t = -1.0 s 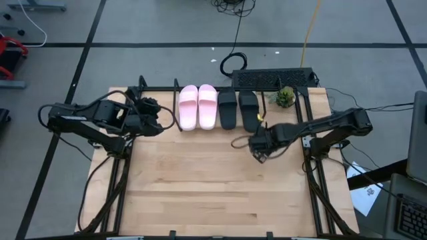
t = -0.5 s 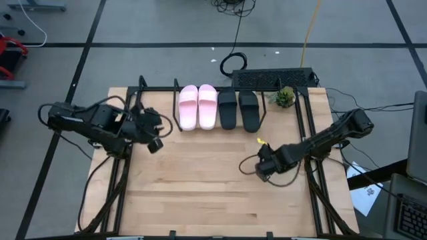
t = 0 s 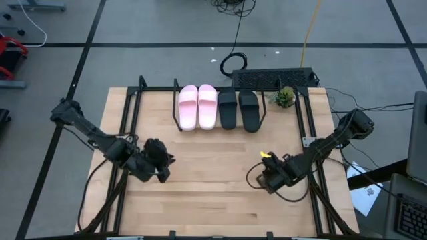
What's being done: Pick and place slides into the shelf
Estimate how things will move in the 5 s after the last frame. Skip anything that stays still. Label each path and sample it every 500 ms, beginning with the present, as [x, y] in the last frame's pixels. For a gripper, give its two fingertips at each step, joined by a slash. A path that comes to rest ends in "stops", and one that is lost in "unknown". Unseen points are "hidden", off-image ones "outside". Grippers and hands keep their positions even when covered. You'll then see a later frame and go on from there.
robot's left gripper: [174, 157]/[176, 160] [191, 142]/[192, 146] [151, 112]/[152, 115] [159, 120]/[159, 123] [165, 125]/[166, 128] [171, 132]/[172, 135] [165, 128]/[166, 131] [165, 133]/[166, 136] stops
robot's right gripper: [264, 172]/[268, 169] [233, 126]/[236, 123] [266, 103]/[270, 100] [269, 118]/[271, 115] [268, 120]/[271, 118] [268, 120]/[271, 117] [272, 120]/[275, 117] [273, 123]/[276, 119] [270, 131]/[272, 127] [267, 138]/[268, 134] [266, 139]/[266, 135]

